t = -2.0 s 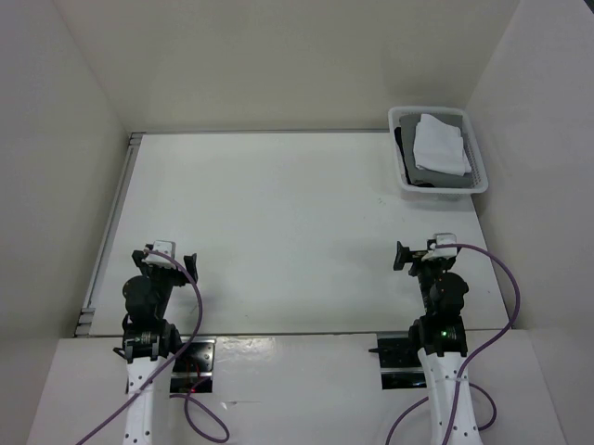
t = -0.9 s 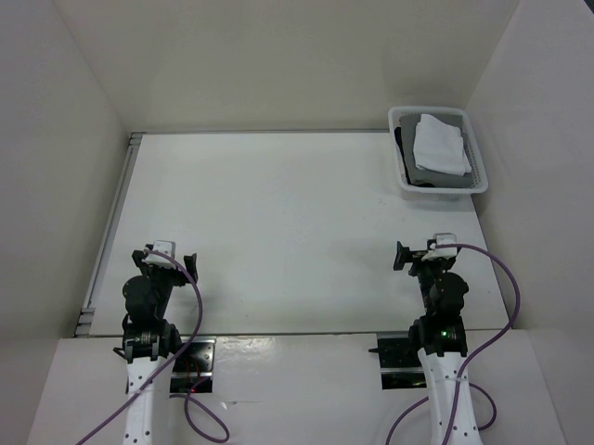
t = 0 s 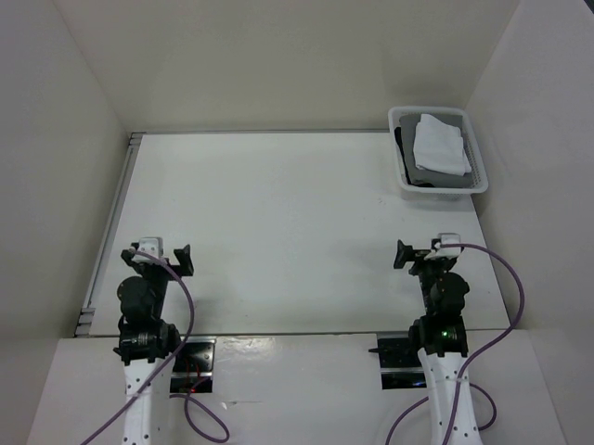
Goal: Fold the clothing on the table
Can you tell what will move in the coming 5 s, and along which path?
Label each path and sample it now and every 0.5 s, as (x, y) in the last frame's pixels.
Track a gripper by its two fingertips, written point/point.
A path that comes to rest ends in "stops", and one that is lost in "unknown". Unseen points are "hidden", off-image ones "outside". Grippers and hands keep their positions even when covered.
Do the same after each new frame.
white cloth garment: (440, 146) (440, 146) (440, 146) (440, 146) (440, 146) (440, 146) (440, 146) (440, 146) (434, 146) (335, 193) (236, 240)
robot's left gripper: (154, 244)/(187, 244) (76, 152)/(119, 138) (126, 174)/(161, 173) (145, 160)/(181, 161) (156, 171)/(190, 174) (149, 196)/(185, 199) (149, 198)/(184, 201) (151, 196)/(185, 199) (151, 193)/(185, 197) (142, 188)/(177, 191) (149, 205)/(183, 210)
robot's right gripper: (400, 239)/(432, 239) (440, 178)/(477, 189) (427, 172)/(464, 174) (431, 187)/(466, 190) (434, 196)/(470, 198) (427, 180)/(457, 181) (422, 172)/(447, 173) (427, 159)/(442, 159) (426, 156)/(426, 156) (361, 114)/(380, 94) (355, 203)/(380, 187)

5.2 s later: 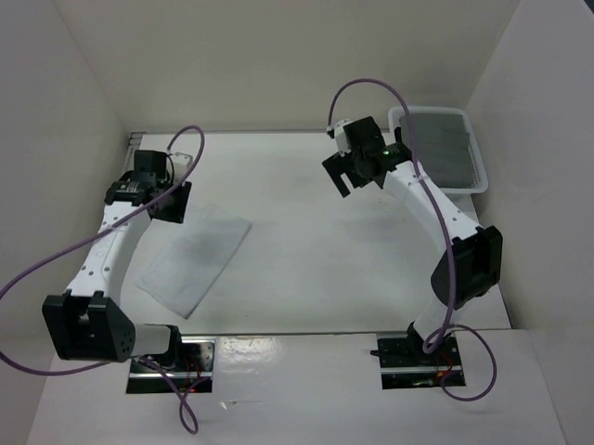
white cloth garment: (194, 260) (194, 259) (193, 257) (193, 256) (193, 256) (194, 197) (201, 78) (217, 141) (252, 193) (268, 214) (269, 215)
robot's left gripper: (167, 213)/(184, 217) (193, 229)/(201, 232) (200, 231)/(210, 235) (191, 226)/(206, 231) (193, 221)/(202, 224) (205, 220)/(205, 220) (175, 65)/(178, 66) (211, 215)/(230, 227) (219, 237)/(233, 252) (223, 217)/(238, 237) (197, 197)/(220, 210)
robot's right gripper: (345, 188)/(372, 170) (351, 193)/(378, 175) (353, 195)/(380, 177) (354, 195)/(381, 177) (356, 196)/(383, 179) (358, 196)/(385, 178) (362, 200)/(389, 182) (362, 200)/(389, 182) (361, 200)/(388, 182) (359, 201)/(386, 183) (335, 199)/(360, 181)

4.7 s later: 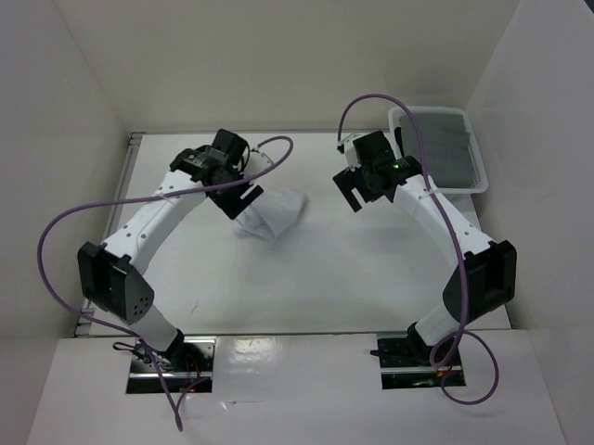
white cloth garment: (269, 215) (269, 215) (269, 215) (269, 215) (269, 215) (268, 215) (269, 210) (273, 200) (277, 192) (281, 192) (286, 190)
robot's left gripper: (218, 194)/(236, 214) (173, 202)/(199, 210) (135, 212)/(166, 210) (103, 214)/(139, 206) (102, 215)/(139, 206) (112, 218)/(146, 210) (124, 216)/(158, 211) (183, 209)/(210, 216) (203, 207)/(228, 216) (233, 219)/(249, 225) (246, 211)/(261, 214)
robot's right gripper: (356, 202)/(382, 184) (304, 208)/(325, 187) (263, 212)/(281, 188) (240, 207)/(257, 183) (242, 210)/(257, 186) (253, 209)/(260, 198) (257, 185)/(257, 185) (267, 140)/(267, 140) (285, 142)/(285, 142) (289, 130)/(289, 130) (290, 131)/(290, 131)

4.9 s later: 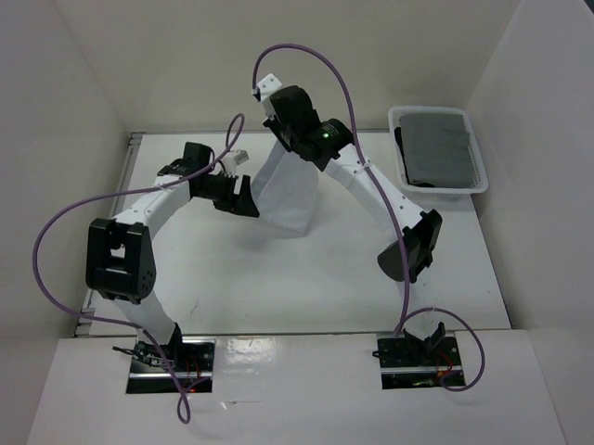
white cloth garment: (286, 190) (288, 188) (278, 183) (256, 179) (245, 178) (245, 178) (244, 178) (242, 179) (240, 180) (253, 186) (266, 190)
robot's left gripper: (244, 211)/(259, 215) (262, 210)/(263, 210) (260, 176)/(260, 176) (244, 151)/(244, 151) (239, 148)/(239, 148) (239, 147)/(239, 147) (239, 147)/(239, 147) (239, 148)/(239, 148) (232, 150)/(232, 150) (228, 176)/(228, 176) (222, 171)/(222, 171)
robot's right gripper: (290, 131)/(290, 131) (291, 130)/(291, 130) (299, 128)/(316, 117) (319, 128)/(348, 113) (312, 168)/(336, 147) (274, 205)/(290, 175) (282, 225)/(296, 197) (277, 226)/(287, 206) (287, 205)/(287, 205) (311, 154)/(311, 154) (316, 160)/(316, 160)

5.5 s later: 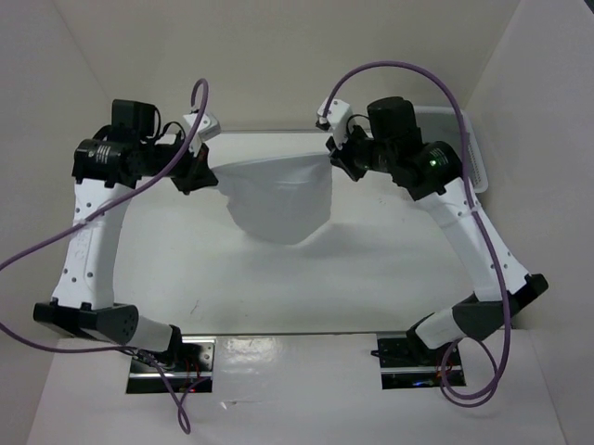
white cloth garment: (278, 195) (279, 225) (280, 216) (283, 210) (287, 204) (289, 199) (298, 242) (301, 251) stops
robot's left gripper: (217, 181)/(217, 181) (207, 214)/(207, 214) (223, 187)/(223, 187) (245, 146)/(245, 146) (236, 117)/(236, 117) (248, 195)/(249, 197) (235, 224)/(240, 236) (217, 210)/(227, 223) (198, 202)/(219, 212) (195, 202)/(217, 210) (192, 202)/(216, 207)
robot's right gripper: (333, 159)/(333, 159) (340, 184)/(340, 184) (330, 181)/(330, 181) (325, 156)/(325, 156) (335, 99)/(335, 99) (326, 191)/(326, 191) (334, 248)/(339, 220) (326, 244)/(338, 215) (307, 244)/(323, 222) (299, 245)/(316, 224) (317, 227)/(339, 213)

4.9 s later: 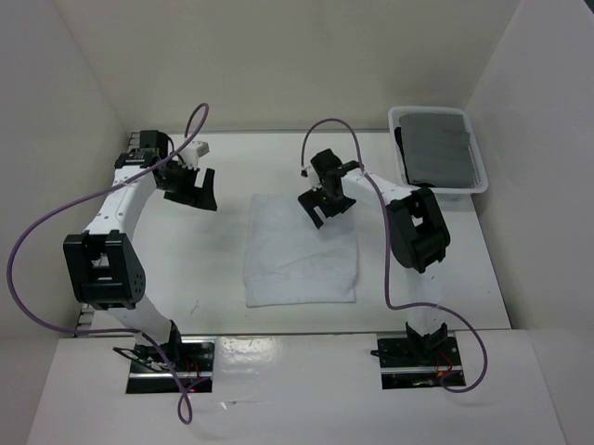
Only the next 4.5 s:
white cloth garment: (301, 251) (301, 251) (297, 245) (291, 232) (288, 225) stops
robot's left gripper: (193, 201)/(216, 208) (193, 207)/(216, 211) (192, 209)/(216, 212) (191, 210)/(216, 213) (200, 184)/(222, 187) (220, 196)/(238, 197) (221, 174)/(236, 176) (226, 182)/(239, 183) (233, 181)/(244, 183) (234, 182)/(244, 183)
robot's right gripper: (317, 227)/(339, 213) (311, 226)/(334, 213) (304, 218)/(328, 207) (295, 203)/(318, 193) (297, 189)/(320, 178) (333, 179)/(353, 172) (331, 181)/(342, 177) (328, 176)/(338, 172) (327, 179)/(336, 176) (323, 173)/(331, 170)

